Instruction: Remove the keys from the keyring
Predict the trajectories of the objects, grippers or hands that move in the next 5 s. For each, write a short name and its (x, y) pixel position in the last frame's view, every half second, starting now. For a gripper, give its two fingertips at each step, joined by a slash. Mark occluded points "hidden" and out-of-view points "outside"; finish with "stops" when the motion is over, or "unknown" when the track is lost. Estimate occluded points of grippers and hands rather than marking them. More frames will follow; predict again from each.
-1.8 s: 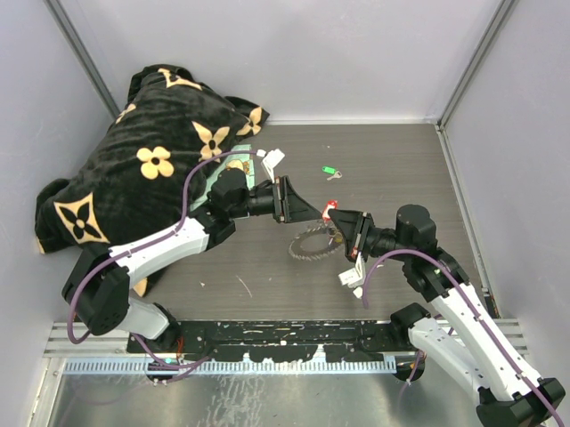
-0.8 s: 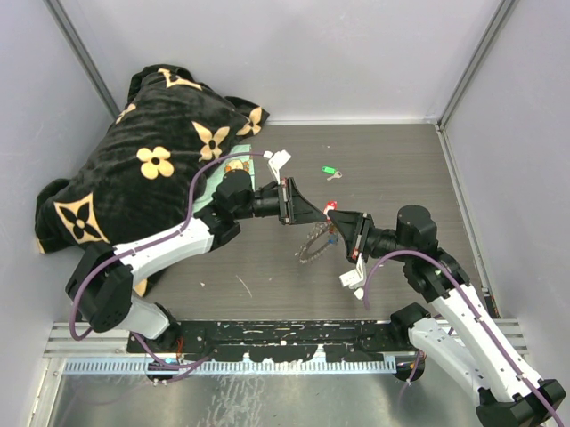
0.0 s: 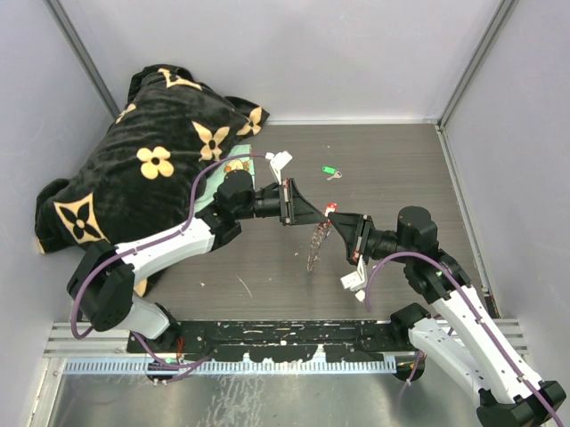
large keyring with small rings and keys: (319, 245) (325, 250) (327, 251) (320, 245) (324, 245) (320, 246) (321, 252) (327, 258) (330, 257) (326, 255) (329, 259)
key with red tag: (330, 212) (331, 212) (330, 214) (326, 214) (324, 216) (320, 216) (325, 223) (329, 229) (331, 225) stops
robot's left gripper: (327, 219)/(328, 219) (327, 218)/(328, 218) (327, 218)/(327, 218) (323, 218)/(323, 218) (320, 220)/(321, 220) (318, 221)/(318, 221) (322, 227)/(322, 227) (326, 232)/(327, 232) (327, 228)/(328, 228) stops
robot's right gripper: (327, 216)/(327, 216) (329, 217)/(328, 216) (333, 221)/(330, 217) (340, 223)/(337, 218) (343, 204)/(345, 179) (337, 229)/(342, 208) (331, 229)/(334, 212) (329, 224)/(330, 214) (329, 225)/(329, 219) stops

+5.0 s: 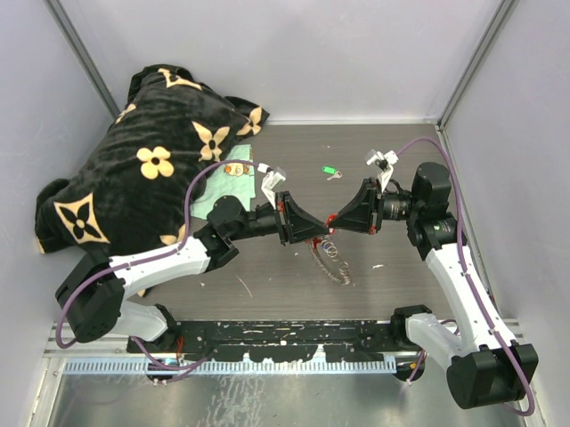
large keyring with small rings and keys: (330, 259) (329, 262) (328, 263) (332, 270) stops
key with red tag: (331, 223) (332, 231) (335, 237) stops
robot's left gripper: (328, 227)/(328, 227) (305, 227)/(307, 235) (305, 248)/(307, 254) (320, 254)/(321, 257) (323, 251)/(324, 255) (324, 252)/(326, 256) (322, 252)/(325, 258) (319, 248)/(322, 255) (322, 249)/(325, 256) (326, 251)/(330, 259) (328, 250)/(332, 259)
robot's right gripper: (328, 223)/(328, 223) (331, 229)/(331, 229) (334, 236)/(334, 236) stops

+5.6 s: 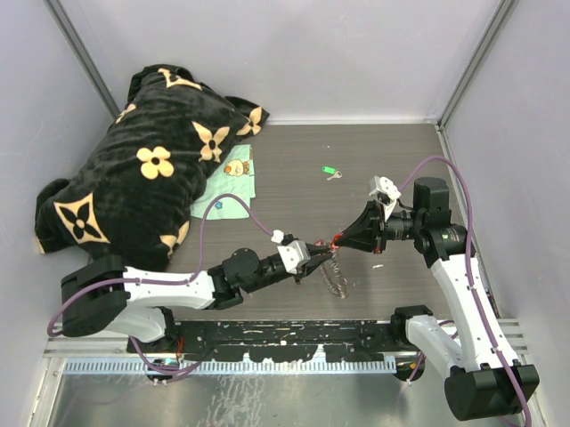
robot's left gripper: (331, 249)/(333, 254) (333, 248)/(335, 252) (332, 251)/(333, 252) (327, 250)/(328, 251) (324, 247)/(324, 248) (326, 245)/(326, 246) (324, 242)/(325, 243) (326, 244)/(328, 247) (312, 249)/(316, 258) (314, 247)/(315, 255) (329, 251)/(330, 259)

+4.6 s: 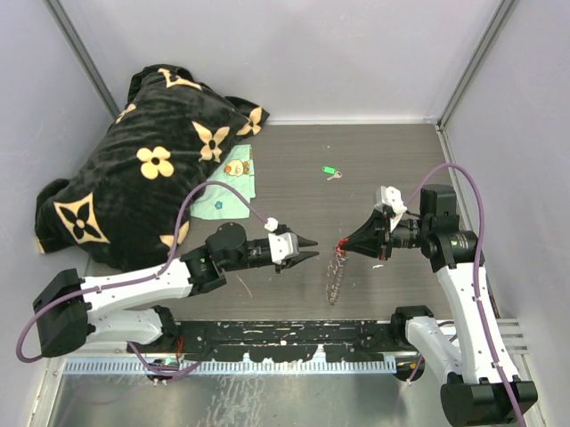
large keyring with small rings and keys: (336, 273) (335, 274) (332, 274) (333, 273) (339, 274) (339, 274) (337, 274) (335, 274) (331, 269) (328, 266) (324, 262)
robot's left gripper: (318, 245)/(319, 253) (331, 254)/(332, 262) (334, 252)/(334, 260) (335, 253)/(335, 260) (336, 255)/(337, 259) (338, 254)/(338, 258) (338, 254)/(338, 258) (338, 256)/(338, 257) (331, 252)/(331, 254) (327, 245)/(327, 246) (328, 240)/(329, 241)

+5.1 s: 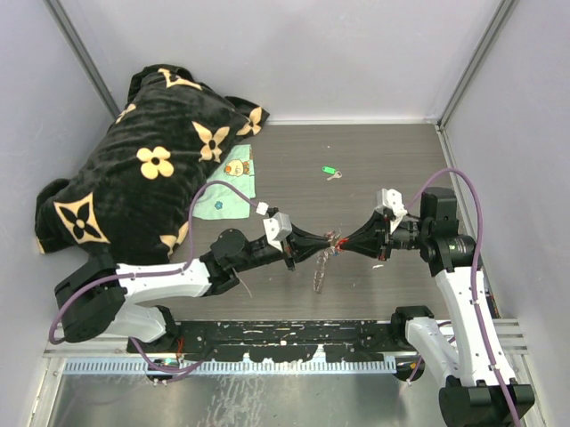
robot's left gripper: (329, 239)/(329, 240) (326, 234)/(327, 235) (328, 234)/(328, 235) (327, 236)/(329, 240) (325, 239)/(328, 247) (331, 240)/(334, 249) (337, 242)/(339, 250) (339, 245)/(340, 251) (340, 249)/(340, 250) (331, 243)/(332, 244) (330, 233)/(331, 235)
robot's right gripper: (340, 243)/(341, 243) (343, 235)/(343, 235) (343, 231)/(343, 231) (343, 231)/(343, 230) (343, 232)/(343, 232) (343, 235)/(343, 235) stops

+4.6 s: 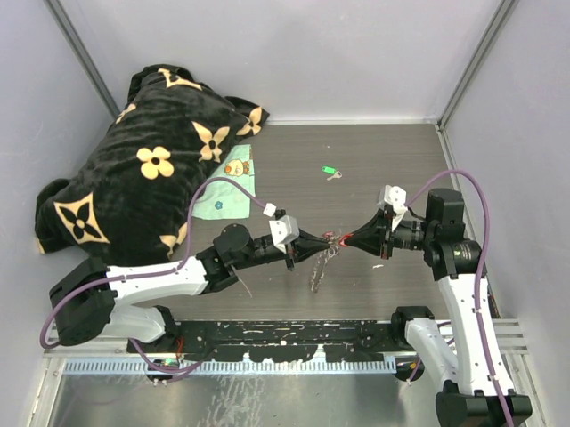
large keyring with small rings and keys: (323, 262) (325, 254) (328, 255) (336, 261) (338, 263) (343, 263) (346, 263) (342, 264) (337, 263) stops
robot's left gripper: (328, 241)/(329, 242) (330, 231)/(330, 232) (325, 230)/(325, 231) (323, 235)/(326, 242) (332, 245)/(333, 252) (337, 247)/(338, 253) (338, 244)/(339, 249) (340, 242)/(341, 246) (340, 244)/(340, 245) stops

